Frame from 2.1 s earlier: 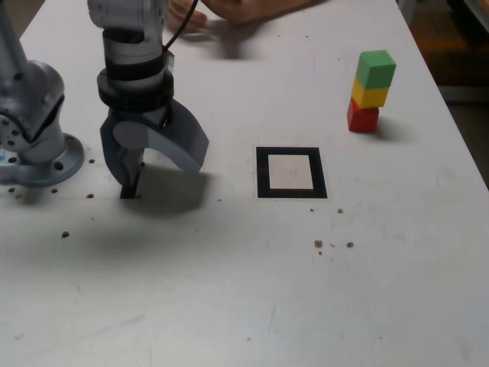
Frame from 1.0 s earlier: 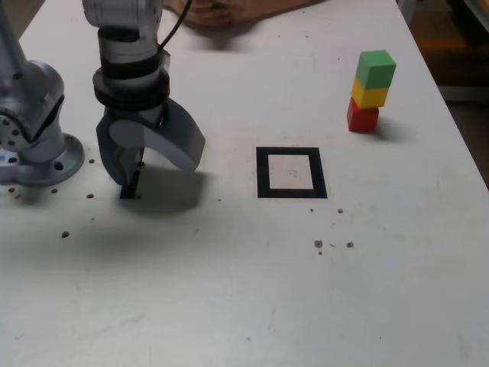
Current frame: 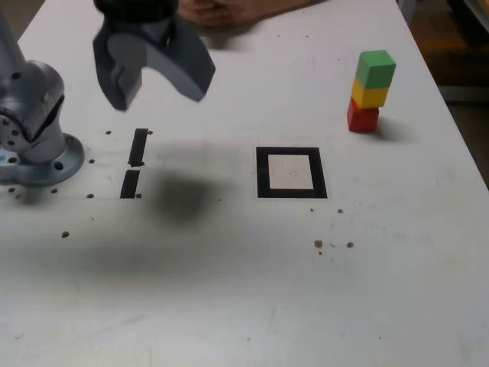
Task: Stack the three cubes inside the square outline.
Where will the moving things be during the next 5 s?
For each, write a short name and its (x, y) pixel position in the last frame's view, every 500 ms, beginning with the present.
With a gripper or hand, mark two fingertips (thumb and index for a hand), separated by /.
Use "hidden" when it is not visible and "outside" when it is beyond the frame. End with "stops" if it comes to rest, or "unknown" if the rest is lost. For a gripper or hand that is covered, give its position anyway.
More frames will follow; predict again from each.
green cube: (375, 70) (375, 70) (375, 70) (375, 70) (375, 70) (375, 69) (375, 69) (361, 59) (298, 31) (241, 72) (234, 95)
hand on the left: (208, 5)/(225, 15) (208, 5)/(225, 15) (208, 5)/(225, 15) (208, 5)/(225, 15) (208, 5)/(225, 15) (208, 5)/(225, 15) (208, 5)/(225, 15) (208, 5)/(225, 15) (208, 5)/(225, 15) (208, 5)/(225, 15) (145, 6)/(157, 22)
gripper: (205, 120)/(133, 102) (269, 96)/(192, 73) (394, 100)/(317, 87) (445, 51)/(369, 52) (414, 74)/(347, 68) (411, 81)/(350, 75) (380, 82)/(352, 79) (370, 69)/(352, 67) (296, 32)/(277, 31) (247, 89)/(227, 85) (270, 102)/(216, 92)

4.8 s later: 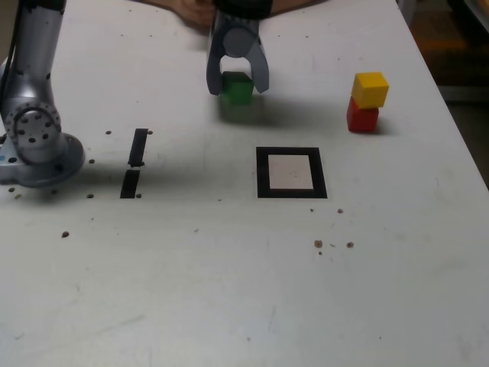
green cube: (237, 88) (231, 106) stops
yellow cube: (370, 90) (370, 90) (370, 90) (370, 90) (370, 90) (370, 90) (363, 90) (338, 57) (286, 67) (273, 76) (275, 89)
dark smartphone: hidden (83, 14) (91, 15) (99, 15) (105, 16) stops
hand on the left: (208, 5)/(225, 15) (50, 9)/(55, 32) (58, 8)/(57, 28) (65, 7)/(59, 24) (70, 6)/(62, 21) (75, 6)/(66, 21) (79, 6)/(68, 20) (79, 5)/(69, 17) (86, 2)/(73, 9) (90, 2)/(75, 11) (95, 3)/(74, 12)
hand on the right: (200, 2)/(187, 8) (202, 2)/(189, 8) (204, 2)/(194, 9) (207, 3)/(198, 10) stops
gripper: (261, 103)/(220, 95) (277, 89)/(218, 80) (356, 75)/(282, 71) (394, 89)/(323, 81) (404, 93)/(340, 87) (399, 100)/(342, 94) (363, 106)/(343, 104) (331, 72)/(323, 71) (284, 83)/(275, 82) (304, 96)/(266, 90) (310, 102)/(257, 91)

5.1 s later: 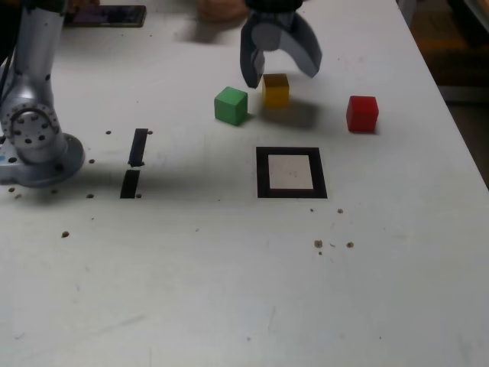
red cube: (362, 114) (362, 114) (362, 114) (362, 114) (361, 113) (356, 109) (334, 114) (289, 131) (284, 154) (287, 164) (288, 165)
hand on the left: (96, 4)/(73, 12) (80, 4)/(66, 16) (76, 5)/(63, 18) (76, 6)/(62, 20) (77, 6)/(62, 21) (77, 7)/(64, 20) (82, 6)/(68, 18) (91, 4)/(74, 13) (94, 6)/(76, 12) (89, 6)/(78, 12) (88, 9)/(77, 16)
gripper: (315, 96)/(260, 86) (383, 79)/(316, 72) (392, 115)/(329, 105) (400, 122)/(342, 114) (385, 125)/(339, 118) (357, 126)/(352, 125) (315, 113)/(311, 112) (273, 132)/(267, 132) (282, 166)/(274, 166) (315, 177)/(280, 177) (314, 152)/(254, 148)

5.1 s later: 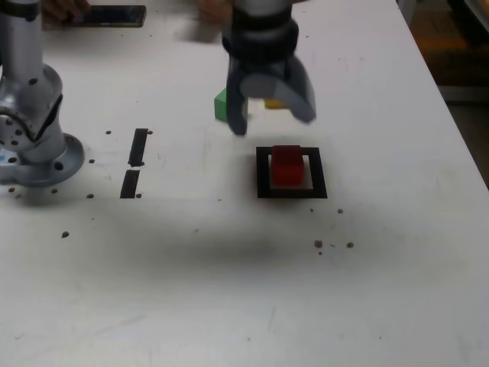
yellow cube: (276, 91) (276, 91) (276, 91) (276, 91) (276, 91) (277, 89) (281, 84) (284, 86) (284, 117) (284, 129) (291, 139)
dark smartphone: (105, 16) (105, 16) (105, 16) (105, 16) (105, 16) (105, 16) (105, 16) (105, 16) (105, 16) (103, 16) (88, 12)
hand on the left: (89, 10)/(76, 17) (82, 7)/(73, 14) (75, 7)/(68, 16) (74, 8)/(66, 17) (74, 8)/(66, 18) (77, 7)/(68, 20) (84, 5)/(74, 23) (89, 4)/(78, 26) (89, 4)/(79, 27) (80, 5)/(72, 27) (58, 5)/(52, 21)
gripper: (308, 134)/(248, 130) (296, 84)/(238, 73) (296, 76)/(245, 64) (307, 96)/(257, 86) (307, 110)/(259, 99) (267, 103)/(258, 101) (265, 82)/(262, 81) (271, 102)/(269, 102) (272, 131)/(269, 131) (281, 142)/(271, 141) (298, 153)/(284, 152)

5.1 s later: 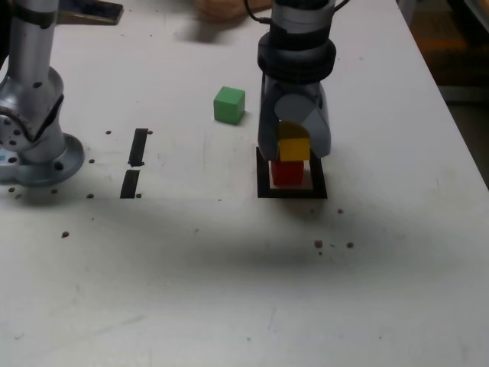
green cube: (229, 106) (229, 106) (229, 106) (229, 106) (229, 106) (229, 105) (225, 99) (216, 86) (229, 80) (258, 88) (284, 108)
dark smartphone: (84, 11) (67, 5) hidden hidden hidden hidden hidden hidden hidden hidden hidden
gripper: (302, 156)/(284, 154) (338, 164)/(275, 157) (334, 121)/(263, 115) (279, 78)/(213, 62) (264, 100)/(207, 78) (259, 115)/(210, 95) (245, 119)/(220, 110) (227, 108)/(209, 101) (236, 66)/(214, 59) (271, 106)/(247, 100) (303, 121)/(276, 114)

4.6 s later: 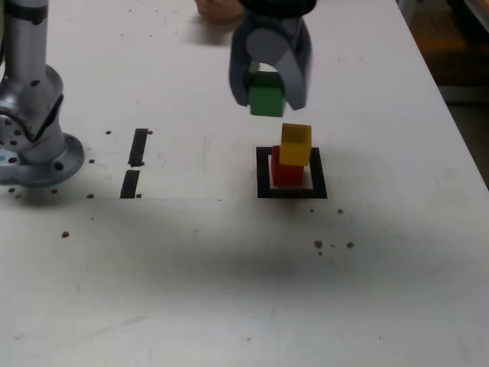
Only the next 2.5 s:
green cube: (267, 94) (289, 111) (300, 123) stops
gripper: (280, 108)/(256, 101) (307, 124)/(278, 116) (336, 132)/(285, 120) (335, 120)/(272, 106) (238, 90)/(174, 77) (219, 137)/(159, 132)

